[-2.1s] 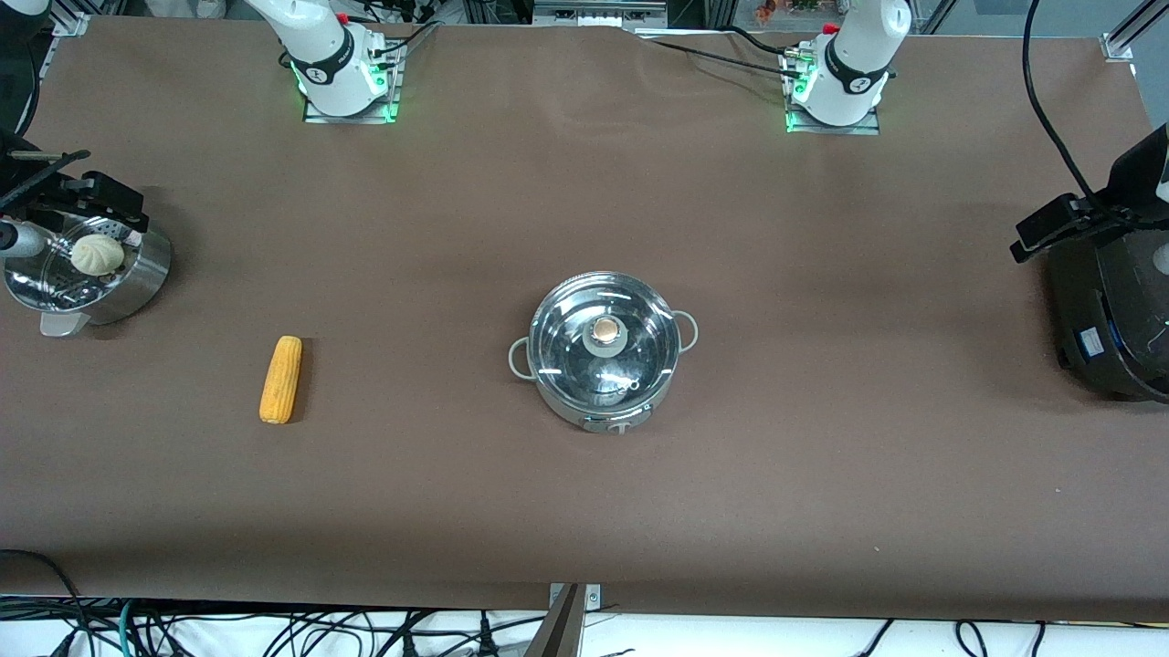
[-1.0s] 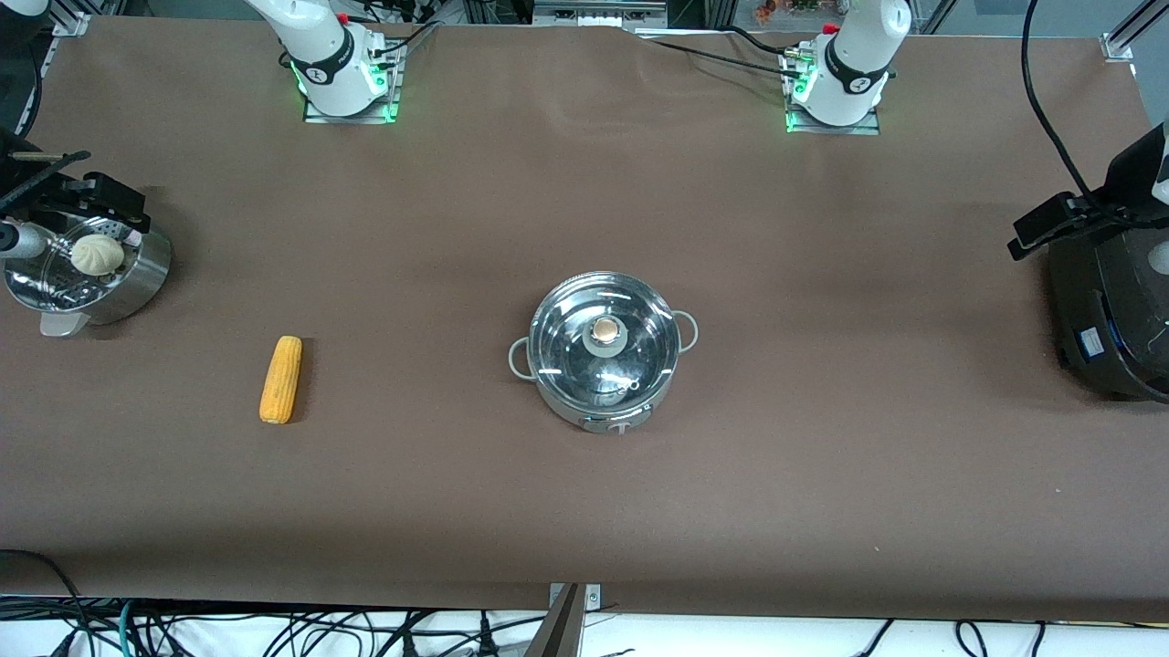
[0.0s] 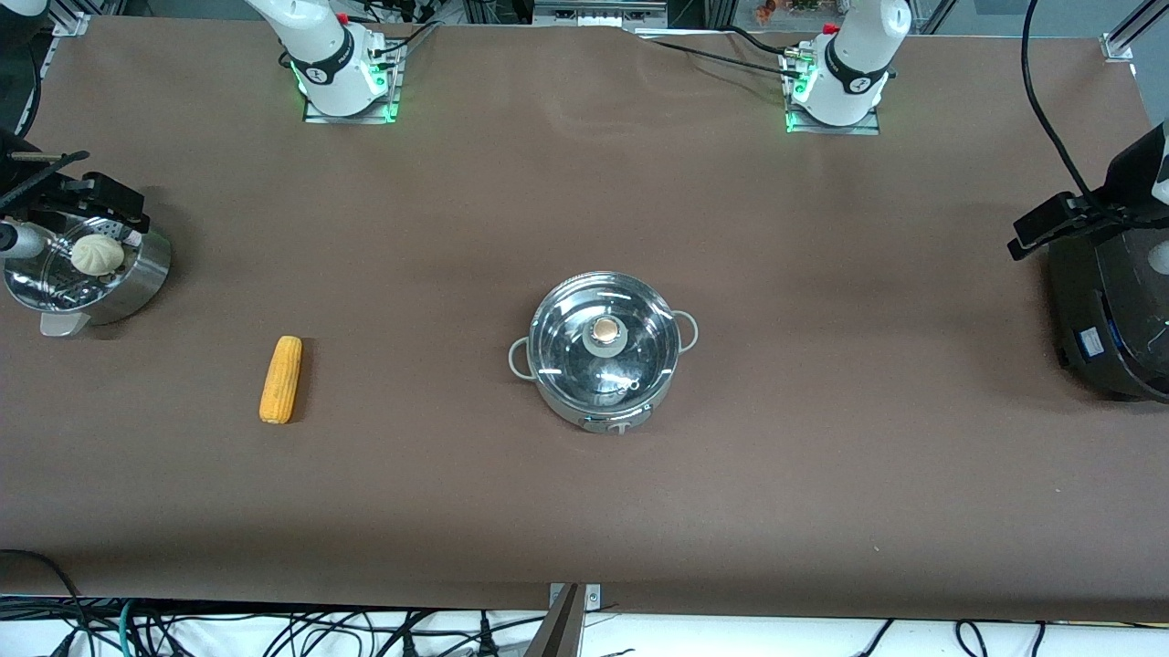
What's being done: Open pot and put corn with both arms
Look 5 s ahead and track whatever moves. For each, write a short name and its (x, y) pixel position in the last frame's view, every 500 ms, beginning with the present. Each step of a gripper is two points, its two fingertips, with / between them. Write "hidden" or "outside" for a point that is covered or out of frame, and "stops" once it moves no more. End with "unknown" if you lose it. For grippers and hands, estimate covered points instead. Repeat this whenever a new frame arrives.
robot's left gripper: (1014, 251)/(1089, 238) (1014, 251)/(1089, 238) (1014, 251)/(1089, 238) (1014, 251)/(1089, 238) (1014, 251)/(1088, 239) (1011, 248)/(1085, 236) (1002, 235)/(1077, 224) (914, 228)/(983, 218) (734, 255)/(798, 240) (625, 320)/(681, 306) (586, 320)/(639, 308)
robot's right gripper: (65, 226)/(142, 227) (60, 225)/(137, 227) (70, 231)/(144, 232) (81, 242)/(152, 243) (126, 282)/(190, 281) (199, 344)/(257, 341) (223, 370)/(275, 369) (246, 379)/(294, 378) (260, 380)/(306, 380) (275, 382)/(296, 381) (274, 383)/(295, 381)

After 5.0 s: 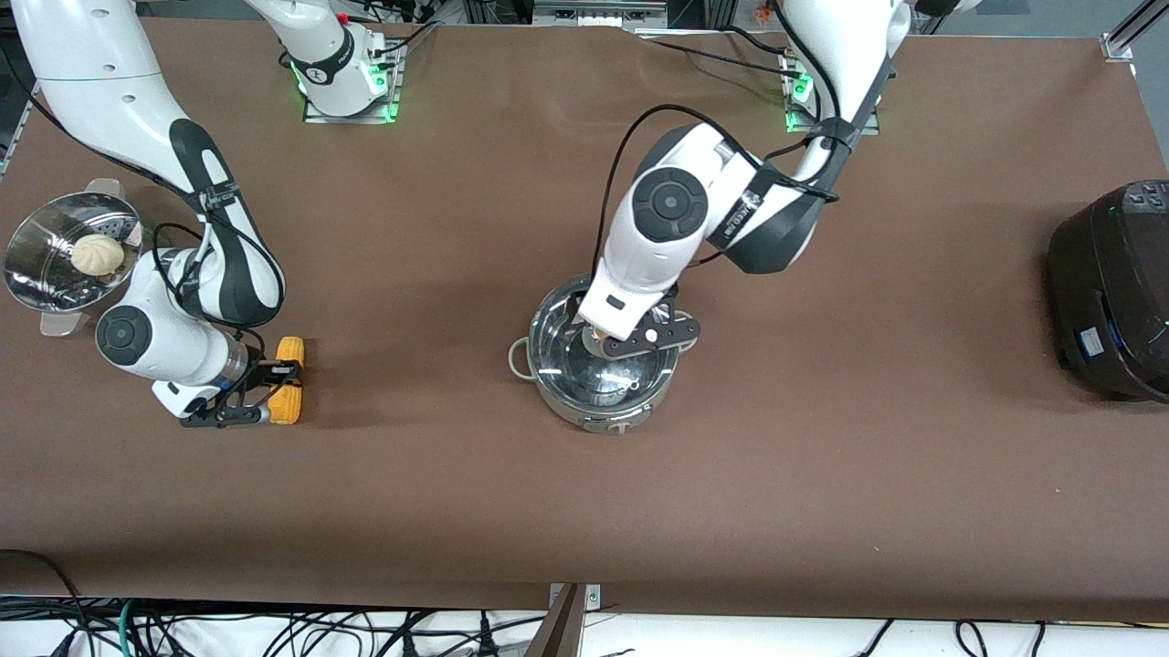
yellow corn cob: (287, 380) (265, 379) (220, 368) (183, 347) (148, 329) (188, 323) (263, 323) (406, 334) (527, 334) (581, 349) (595, 355)
glass pot lid with knob: (605, 339) (605, 339) (605, 339) (605, 339) (605, 339) (638, 341) (690, 343) (841, 341) (911, 335) (901, 342) (884, 357)
robot's left gripper: (587, 320)/(641, 308) (577, 329)/(629, 317) (582, 336)/(629, 325) (589, 336)/(620, 329) (590, 337)/(619, 330) (594, 331)/(623, 324) (664, 330)/(697, 325) (837, 333)/(870, 335) (934, 323)/(964, 328) (899, 335)/(926, 340) (883, 350)/(908, 354)
robot's right gripper: (274, 382)/(295, 381) (254, 381)/(277, 380) (209, 372)/(233, 370) (170, 348)/(196, 346) (128, 329)/(156, 326) (137, 330)/(158, 327) (230, 330)/(252, 327) (393, 338)/(414, 336) (520, 339)/(540, 337) (574, 354)/(592, 351) (587, 356)/(604, 354)

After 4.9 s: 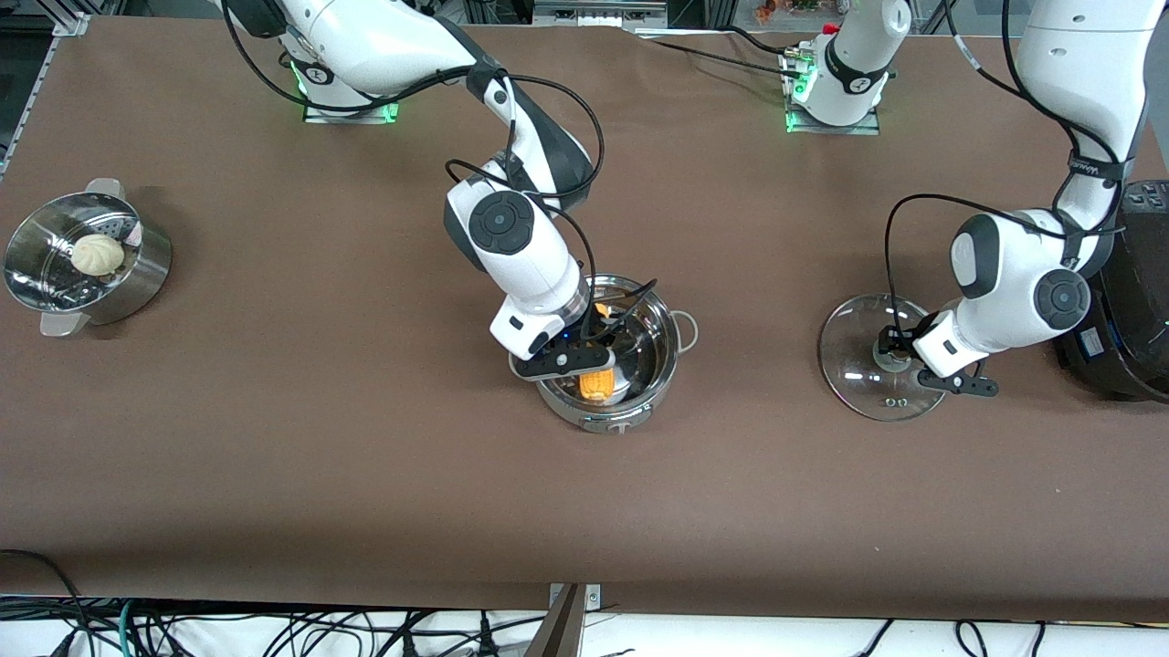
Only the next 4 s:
robot's left gripper: (884, 349)/(909, 353) (896, 354)/(938, 359) (959, 317)/(1018, 320) (1040, 248)/(1116, 249) (1051, 250)/(1131, 252) (1043, 245)/(1121, 248) (1023, 237)/(1101, 241) (1008, 227)/(1090, 234) (1010, 225)/(1092, 230)
robot's right gripper: (586, 356)/(604, 353) (586, 361)/(604, 359) (576, 357)/(629, 349) (508, 324)/(570, 319) (367, 296)/(437, 295) (214, 296)/(290, 298) (114, 281)/(184, 289) (64, 234)/(133, 246) (87, 228)/(155, 238)

